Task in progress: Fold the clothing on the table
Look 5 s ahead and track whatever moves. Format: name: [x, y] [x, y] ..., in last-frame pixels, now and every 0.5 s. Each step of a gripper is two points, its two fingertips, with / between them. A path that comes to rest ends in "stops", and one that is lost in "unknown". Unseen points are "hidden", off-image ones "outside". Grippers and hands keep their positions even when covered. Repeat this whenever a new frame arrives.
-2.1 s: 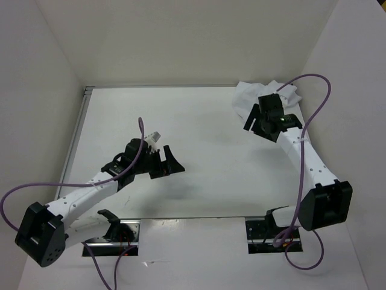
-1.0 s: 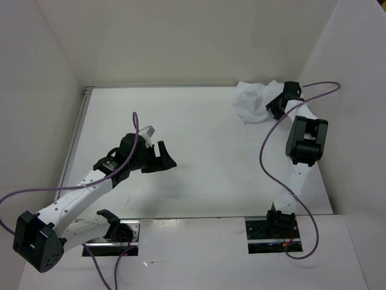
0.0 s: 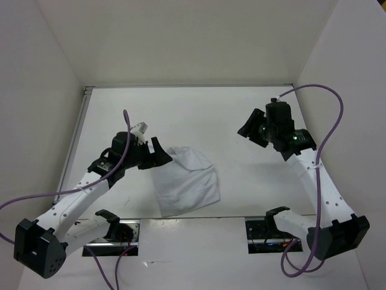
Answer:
white cloth garment: [185, 181] [185, 181] [188, 178] [192, 173] [196, 169] [206, 169] [200, 182] [197, 181] [196, 176] [194, 170] [194, 167]
robot's left gripper: [157, 161]/[171, 158] [155, 172]/[168, 168] [167, 188]/[175, 186] [176, 195]/[177, 195] [207, 161]/[207, 161] [197, 157]/[197, 157] [167, 203]/[167, 203] [167, 203]/[167, 203] [166, 197]/[166, 197] [159, 177]/[172, 175] [159, 179]/[163, 177]
robot's right gripper: [239, 132]/[249, 137] [205, 173]/[216, 173] [203, 171]/[214, 170] [205, 172]/[216, 171] [221, 154]/[232, 156] [247, 136]/[258, 141] [234, 155]/[242, 158] [224, 177]/[231, 178] [222, 175]/[229, 176] [224, 171]/[224, 171] [221, 167]/[221, 167]

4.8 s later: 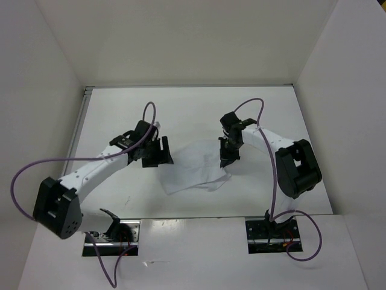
white cloth garment: [194, 167] [194, 167] [195, 167] [199, 152] [198, 116] [195, 153] [196, 176] [198, 179] [202, 176] [205, 158] [198, 145]
robot's left gripper: [159, 165]/[172, 162] [156, 182]/[165, 180] [163, 187]/[166, 185] [175, 151]/[175, 151] [162, 94]/[162, 94] [167, 185]/[167, 185] [167, 192]/[167, 192] [160, 199]/[171, 195] [168, 196]/[168, 196] [176, 185]/[176, 185] [162, 164]/[175, 159]
robot's right gripper: [221, 166]/[221, 166] [221, 167]/[221, 167] [221, 169]/[221, 169] [219, 148]/[219, 148] [233, 85]/[233, 85] [224, 201]/[224, 201] [223, 200]/[227, 201] [226, 196]/[235, 197] [231, 195]/[231, 195] [231, 177]/[231, 177] [232, 150]/[238, 152]

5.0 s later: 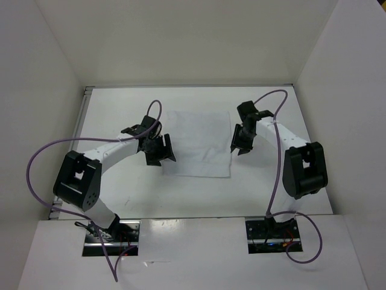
white cloth garment: [198, 144] [198, 144] [199, 143] [200, 142] [210, 85] [200, 133] [202, 169] [201, 150] [201, 157] [202, 168] [203, 161]
robot's left gripper: [161, 165]/[175, 160] [158, 172]/[171, 168] [172, 165]/[172, 165] [173, 165]/[173, 165] [179, 90]/[179, 90] [169, 139]/[169, 139] [173, 129]/[173, 129] [172, 88]/[172, 88] [173, 183]/[173, 183] [170, 185]/[170, 185] [174, 167]/[174, 167]
robot's right gripper: [232, 152]/[238, 154] [231, 163]/[237, 165] [230, 166]/[236, 169] [225, 170]/[230, 173] [241, 70]/[241, 70] [235, 137]/[235, 137] [232, 129]/[232, 129] [239, 88]/[239, 88] [227, 185]/[227, 185] [231, 192]/[231, 192] [236, 173]/[236, 173]

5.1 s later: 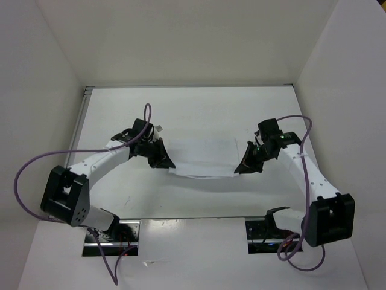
robot's left gripper: [174, 166]/[174, 166] [175, 159]/[175, 159] [175, 159]/[177, 158] [172, 132]/[176, 128] [165, 138]/[173, 134] [165, 154]/[174, 150] [173, 160]/[175, 160] [178, 162]/[178, 162] [176, 163]/[176, 163] [189, 143]/[189, 143] [186, 147]/[186, 147]
robot's right gripper: [236, 172]/[236, 172] [236, 159]/[236, 159] [236, 159]/[236, 159] [240, 128]/[244, 131] [238, 134]/[246, 139] [238, 140]/[246, 145] [237, 143]/[246, 149] [207, 159]/[207, 159] [206, 168]/[206, 168] [190, 169]/[190, 169] [200, 152]/[202, 153]

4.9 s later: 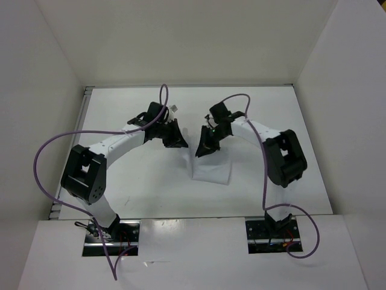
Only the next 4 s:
white cloth garment: [207, 160] [210, 162] [211, 165] [210, 167] [213, 165] [218, 162] stops
robot's left gripper: [187, 146]/[187, 146] [190, 150]/[190, 150] [209, 161]/[209, 161] [218, 164]/[218, 164] [220, 160]/[228, 159] [220, 142]/[230, 139] [208, 152]/[217, 150] [202, 153]/[211, 151] [187, 148]/[199, 147]
robot's right gripper: [196, 155]/[198, 156] [223, 165]/[225, 166] [219, 166]/[220, 167] [217, 165]/[217, 166] [219, 163]/[219, 164] [244, 142]/[247, 144] [239, 153]/[242, 154] [237, 162]/[239, 163] [244, 140]/[250, 144]

